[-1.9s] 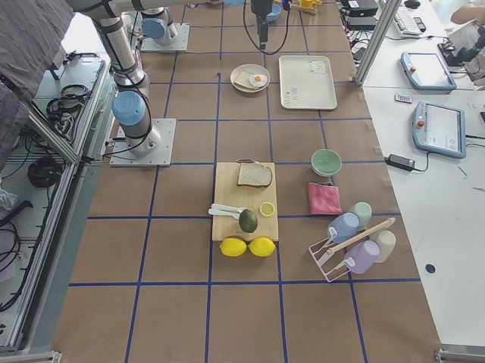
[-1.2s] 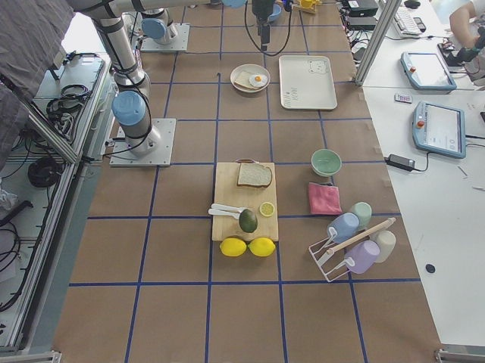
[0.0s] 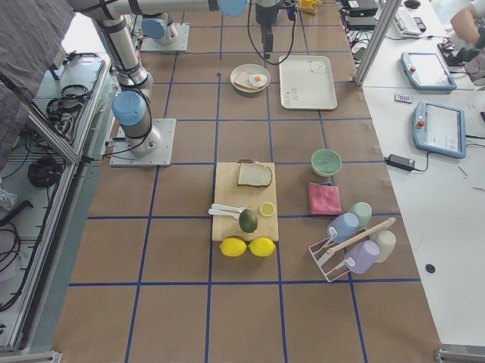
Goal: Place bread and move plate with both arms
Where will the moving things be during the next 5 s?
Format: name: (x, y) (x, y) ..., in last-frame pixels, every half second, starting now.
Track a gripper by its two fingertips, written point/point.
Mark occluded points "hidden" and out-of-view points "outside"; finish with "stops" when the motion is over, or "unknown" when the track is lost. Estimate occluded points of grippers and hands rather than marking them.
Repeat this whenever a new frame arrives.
robot's right gripper: (265, 43)/(267, 58) (265, 44)/(267, 59) (270, 55)/(271, 71) (274, 104)/(271, 124) (271, 152)/(269, 173) (264, 166)/(262, 186) (259, 170)/(257, 188) (258, 172)/(256, 189) (256, 175)/(255, 188) (254, 181)/(254, 185) (254, 182)/(254, 184)

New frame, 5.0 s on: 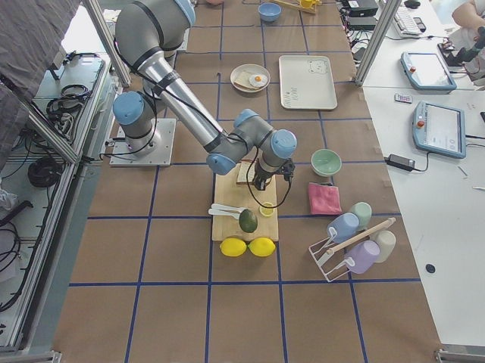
bread slice: (254, 172) (255, 173) (257, 173) (259, 131) (261, 87) (262, 59) (258, 62) (254, 66) (252, 69) stops
robot's right gripper: (254, 182)/(254, 185) (255, 183)/(255, 184) (258, 180)/(258, 181) (267, 154)/(267, 154) (270, 93)/(270, 93) (252, 49)/(252, 49) (248, 56)/(248, 56) (246, 64)/(246, 64) (247, 68)/(247, 68) (247, 70)/(247, 70) (248, 72)/(248, 72)

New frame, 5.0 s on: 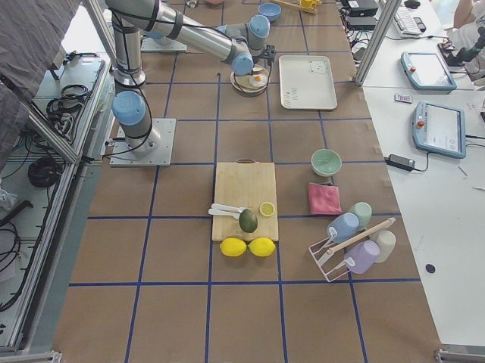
bread slice: (251, 72) (250, 73) (249, 74) (249, 74) (249, 74) (249, 74) (249, 74) (249, 74) (252, 70) (257, 65) (268, 65)
cream plate with bread and fried egg: (250, 78) (250, 78) (250, 78) (250, 78) (250, 78) (250, 78) (250, 78) (250, 78) (253, 74) (258, 69) (270, 69)
robot's left gripper: outside outside outside outside/(263, 2) (256, 22)/(258, 31) (253, 46)/(254, 53) (250, 57)/(251, 64) (249, 63)/(249, 67) (249, 64)/(249, 64) (253, 58)/(253, 58) (273, 49)/(273, 49)
robot's right gripper: (248, 72)/(248, 72) (248, 73)/(248, 75) (261, 67)/(260, 78) (275, 44)/(277, 56) (264, 30)/(267, 43) (268, 36)/(271, 50) (270, 41)/(273, 55) stops

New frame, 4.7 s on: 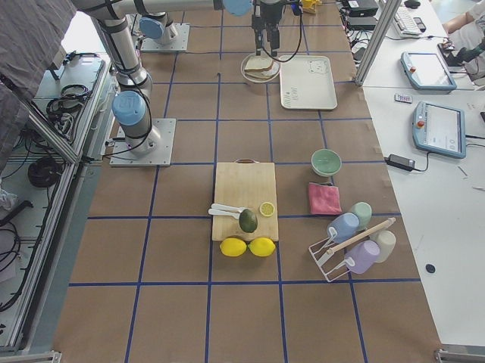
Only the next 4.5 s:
bread slice: (258, 64) (273, 66) (287, 69) (301, 71) stops
cream plate with bread and fried egg: (260, 67) (274, 70) (289, 72) (302, 75) stops
robot's left gripper: (258, 55)/(258, 55) (281, 50)/(281, 50) (296, 60)/(296, 60) (295, 67)/(295, 67) (295, 61)/(298, 64) (289, 39)/(295, 44) (265, 13)/(271, 19) outside/(257, 3) outside outside

